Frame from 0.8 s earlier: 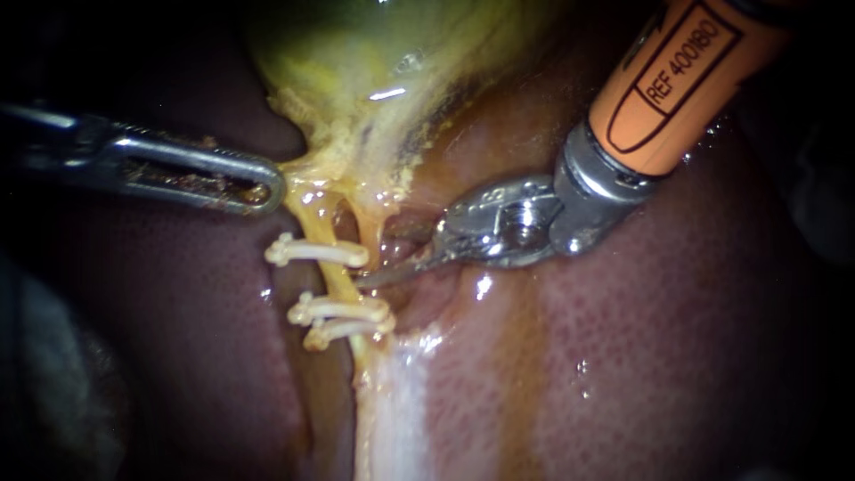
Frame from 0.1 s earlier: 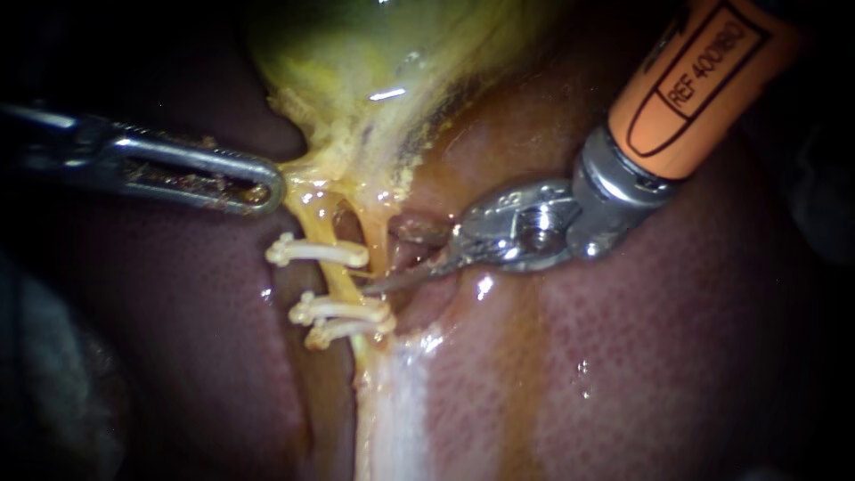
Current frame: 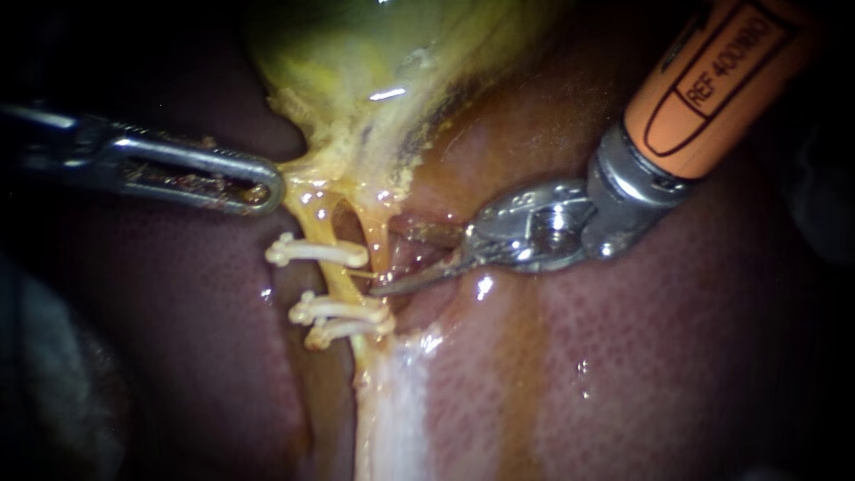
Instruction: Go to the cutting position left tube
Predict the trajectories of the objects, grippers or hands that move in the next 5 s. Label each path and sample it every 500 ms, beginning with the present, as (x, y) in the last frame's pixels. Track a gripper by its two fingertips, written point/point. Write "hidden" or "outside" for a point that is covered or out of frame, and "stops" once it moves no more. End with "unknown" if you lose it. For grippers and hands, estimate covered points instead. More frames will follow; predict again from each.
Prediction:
right gripper: (391, 224)/(370, 293) (385, 248)/(367, 317) (377, 266)/(363, 336) (367, 263)/(352, 334) (348, 265)/(333, 333) (346, 257)/(332, 321) (349, 246)/(337, 306) (323, 254)/(311, 311) (298, 263)/(285, 317) (272, 271)/(259, 322) (258, 274)/(244, 333)

